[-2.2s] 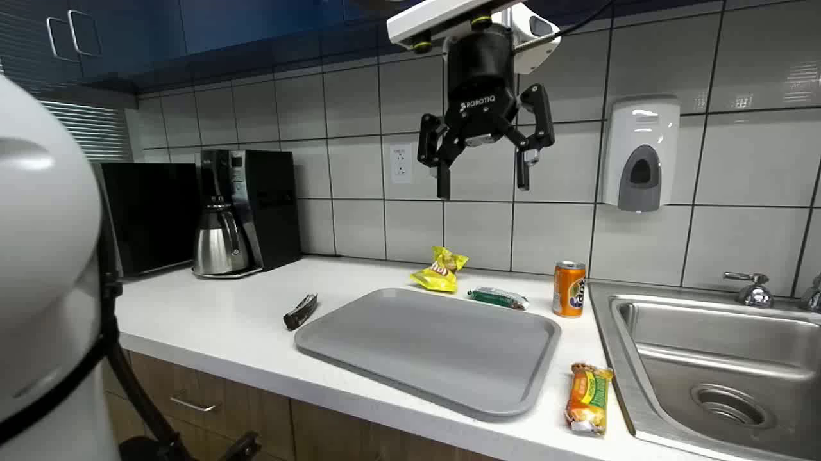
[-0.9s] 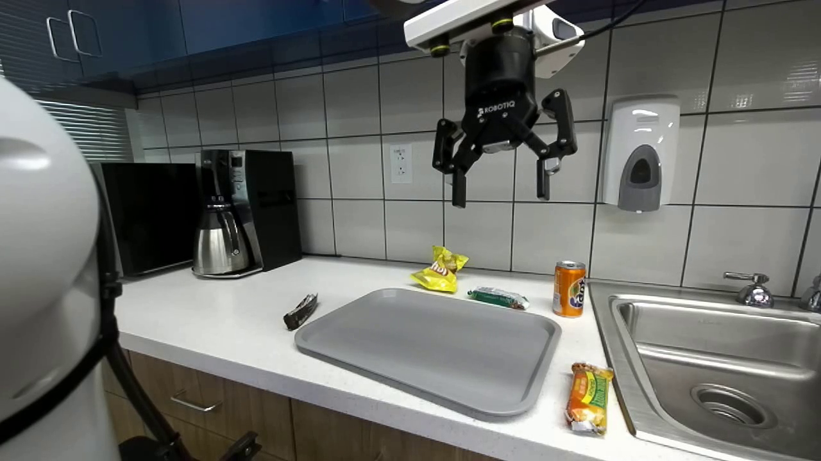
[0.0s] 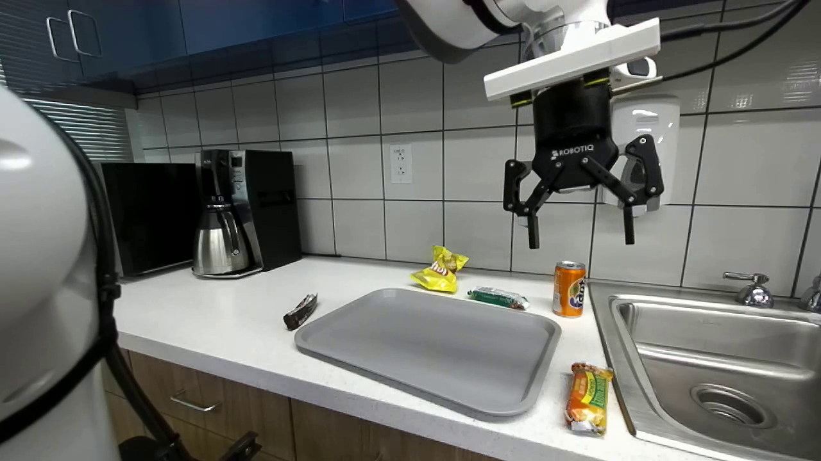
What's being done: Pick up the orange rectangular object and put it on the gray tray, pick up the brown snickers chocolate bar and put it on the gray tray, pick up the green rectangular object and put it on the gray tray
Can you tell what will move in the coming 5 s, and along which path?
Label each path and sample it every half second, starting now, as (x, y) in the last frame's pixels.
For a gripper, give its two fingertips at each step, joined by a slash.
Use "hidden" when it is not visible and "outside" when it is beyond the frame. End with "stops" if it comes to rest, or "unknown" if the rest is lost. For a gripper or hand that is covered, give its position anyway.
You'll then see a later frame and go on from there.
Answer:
orange granola bar: (589, 398) (589, 398) (589, 398) (589, 398) (589, 398) (589, 398) (589, 398) (592, 399) (599, 401) (610, 397) (616, 378)
gripper: (629, 245)/(540, 250) (639, 283)/(552, 284) (635, 316)/(553, 312) (637, 352)/(557, 344) (643, 383)/(562, 372) (646, 400)/(564, 387) (642, 402)/(562, 389) (643, 406)/(564, 394) (629, 409)/(585, 402) (629, 408)/(592, 402) (640, 387)/(602, 382)

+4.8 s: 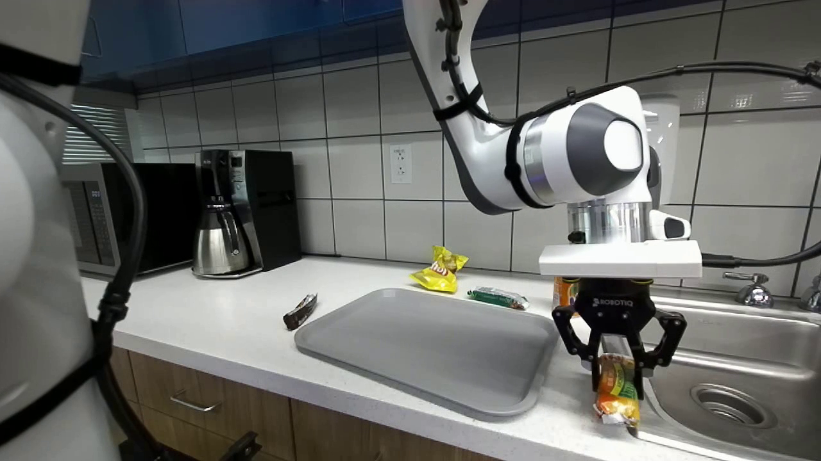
orange granola bar: (617, 391) (615, 358) (577, 337) (542, 328) (518, 341) (494, 353) (486, 363) (490, 367) stops
gripper: (638, 398)/(600, 393) (637, 367)/(600, 362) (601, 336)/(567, 333) (554, 330)/(524, 328) (517, 348)/(488, 346) (505, 359)/(476, 356) (504, 370)/(475, 366) (511, 369)/(483, 365) (531, 361)/(473, 353) (537, 333)/(476, 328) (538, 325)/(476, 320)

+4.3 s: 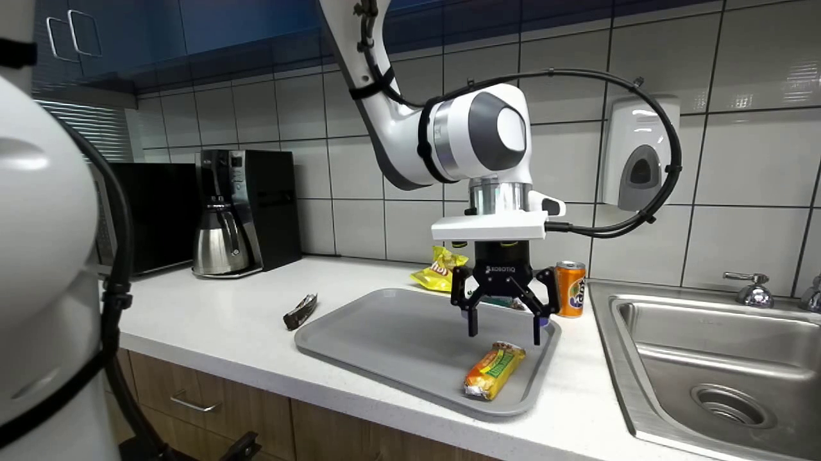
gripper: (536, 344)/(476, 338) (538, 325)/(476, 320) (539, 315)/(480, 311) (518, 293)/(466, 290) (492, 282)/(444, 278) (474, 278)/(427, 276) (447, 279)/(403, 276) (418, 281)/(375, 278) (394, 280)/(351, 278) (369, 282)/(326, 281) (349, 281)/(306, 281)

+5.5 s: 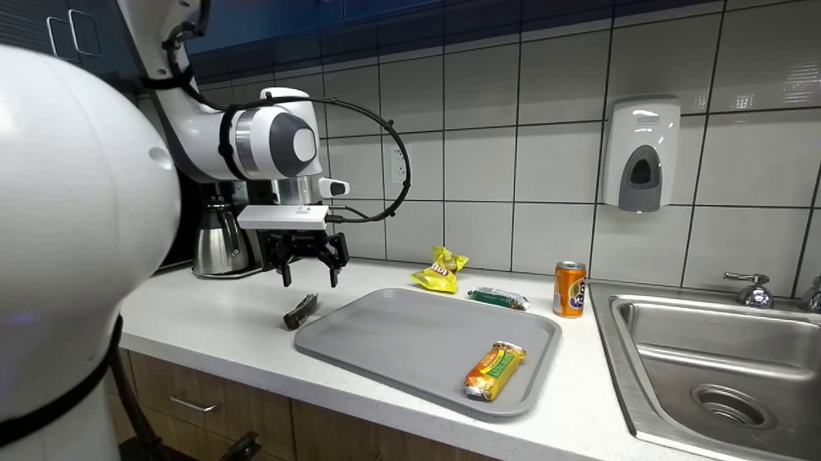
brown snickers bar: (300, 311) (300, 311) (300, 311) (300, 311) (300, 311) (301, 310) (306, 307) (317, 299) (329, 291) (337, 294) (343, 307)
gripper: (333, 284)/(290, 284) (322, 293)/(278, 294) (321, 302)/(279, 303) (319, 305)/(278, 306) (312, 308)/(292, 308) (313, 307)/(300, 307) (315, 303)/(303, 304) (331, 287)/(319, 287) (345, 280)/(333, 280) (351, 289)/(338, 289) (357, 304)/(344, 302)

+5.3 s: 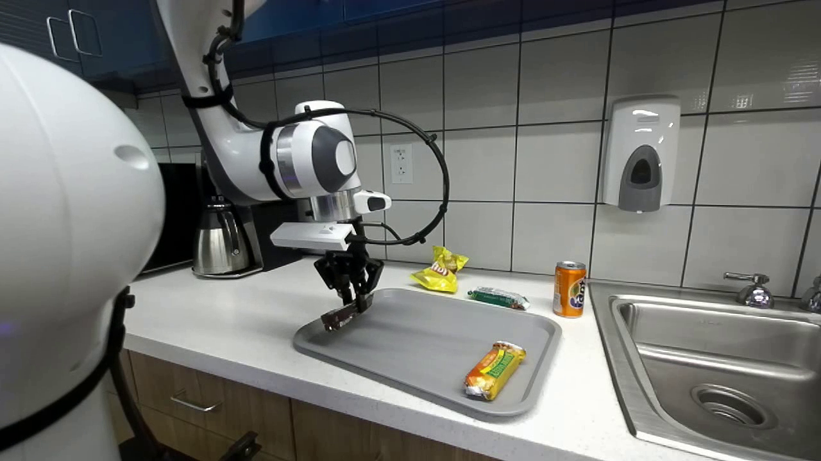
brown snickers bar: (346, 312) (349, 318) (352, 324) stops
gripper: (361, 309)/(349, 308) (368, 320)/(355, 318) (381, 319)/(347, 315) (390, 307)/(348, 305) (416, 296)/(371, 297) (447, 275)/(403, 277) (478, 267)/(436, 266) (499, 272)/(462, 268) (501, 278)/(469, 271) (502, 278)/(475, 269) (501, 283)/(480, 271)

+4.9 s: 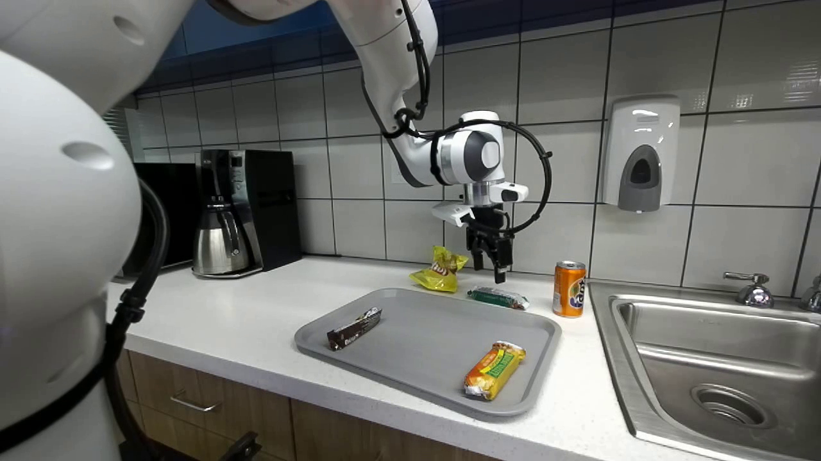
gripper: (501, 282)/(479, 271) (501, 287)/(485, 275) (494, 293)/(483, 279) (493, 292)/(482, 278) (493, 292)/(482, 279) (492, 292)/(483, 278) (488, 293)/(486, 279) (493, 298)/(496, 283) (493, 302)/(499, 287) (496, 300)/(500, 290) (498, 298)/(500, 292)

